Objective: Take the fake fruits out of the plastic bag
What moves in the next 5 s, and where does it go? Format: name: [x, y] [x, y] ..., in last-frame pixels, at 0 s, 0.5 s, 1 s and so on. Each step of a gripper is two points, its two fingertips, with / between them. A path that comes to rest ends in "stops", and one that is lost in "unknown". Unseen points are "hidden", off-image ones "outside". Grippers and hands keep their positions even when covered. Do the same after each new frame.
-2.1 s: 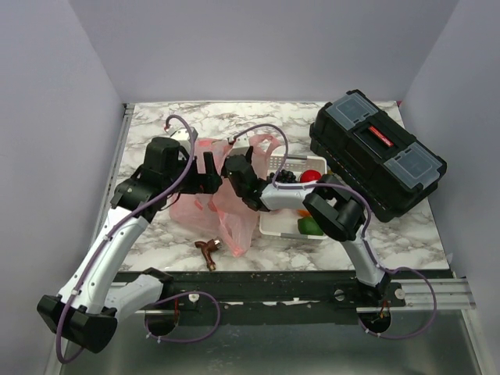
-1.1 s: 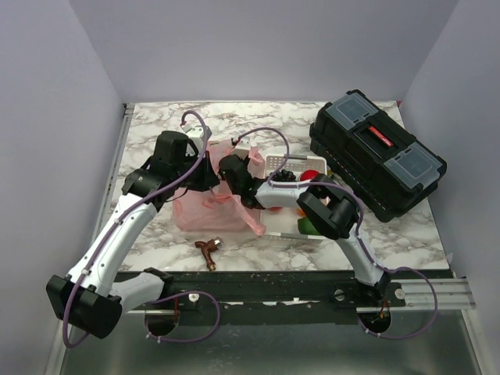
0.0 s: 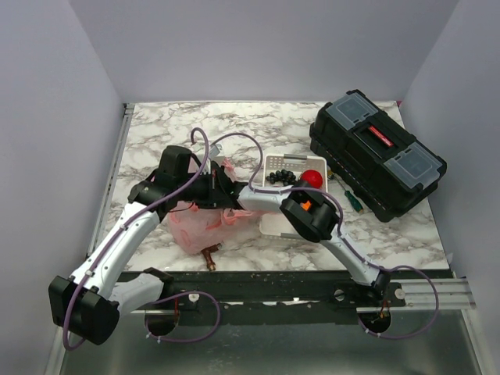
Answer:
pink plastic bag: [209, 209] [213, 198] [221, 190] [224, 193] [220, 192] stops
light green fake apple: hidden [205, 168] [223, 163] [227, 165] [227, 165] hidden hidden hidden hidden hidden [233, 180]
robot's left gripper: [234, 204]/[234, 204] [212, 197]/[212, 197] [195, 186]/[196, 186] [199, 186]/[203, 187] [182, 132]/[204, 132] [211, 123]/[219, 121] [218, 142]/[226, 139] [222, 162]/[229, 159] [225, 165]/[232, 162] [199, 149]/[219, 142] [178, 161]/[205, 156]
robot's right gripper: [187, 178]/[206, 177] [224, 176]/[227, 176] [240, 166]/[243, 166] [218, 173]/[234, 171] [217, 173]/[234, 174] [219, 169]/[236, 172] [218, 169]/[237, 172] [216, 165]/[236, 168] [213, 168]/[233, 170] [218, 171]/[236, 172] [219, 171]/[237, 171]

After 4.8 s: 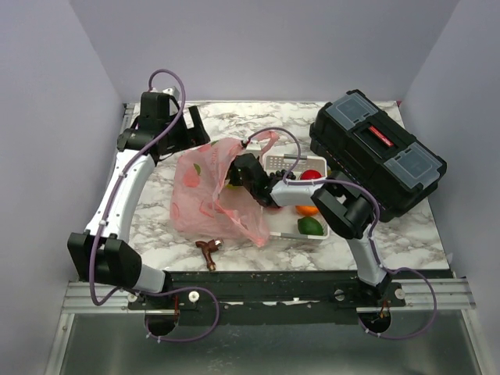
pink plastic bag: [218, 191] [221, 193] [220, 194] [216, 185] [205, 181] [205, 178] [206, 177] [207, 179] [206, 179] [202, 181] [195, 181]
light green fake apple: [233, 180] [233, 181] [230, 182] [235, 189] [235, 188] [240, 186] [239, 193] [236, 209] [241, 218] [261, 224] [272, 220]
robot's left gripper: [181, 145]/[207, 138] [202, 188]/[227, 191] [200, 192]/[216, 192] [199, 183]/[200, 183] [183, 176]/[184, 176] [180, 172]/[180, 172] [180, 173]/[180, 173] [187, 170]/[187, 170] [168, 169]/[168, 169] [155, 169]/[155, 169] [152, 171]/[153, 171]
robot's right gripper: [219, 171]/[237, 171] [218, 172]/[236, 172] [216, 175]/[234, 175] [220, 183]/[238, 181] [219, 182]/[236, 180] [220, 180]/[237, 177] [248, 185]/[267, 181] [230, 218]/[241, 211] [223, 219]/[231, 210] [247, 223]/[259, 215] [249, 218]/[265, 212]

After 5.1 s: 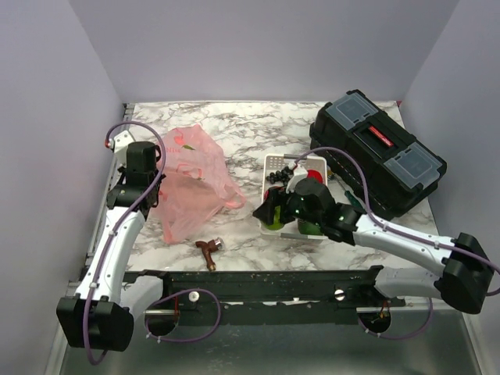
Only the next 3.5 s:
light green fake apple: [273, 218] [296, 217] [296, 218] [291, 221] [285, 223] stops
robot's left gripper: [148, 173]/[148, 173] [138, 179]/[153, 168] [137, 188]/[161, 169] [176, 180]/[196, 168] [211, 180]/[232, 182] [198, 163]/[223, 174] [143, 159]/[176, 172] [129, 157]/[164, 166]
robot's right gripper: [256, 212]/[273, 207] [284, 206]/[306, 205] [279, 212]/[301, 209] [276, 213]/[298, 209] [274, 209]/[301, 205] [295, 178]/[324, 177] [359, 163]/[388, 166] [351, 161]/[381, 164]

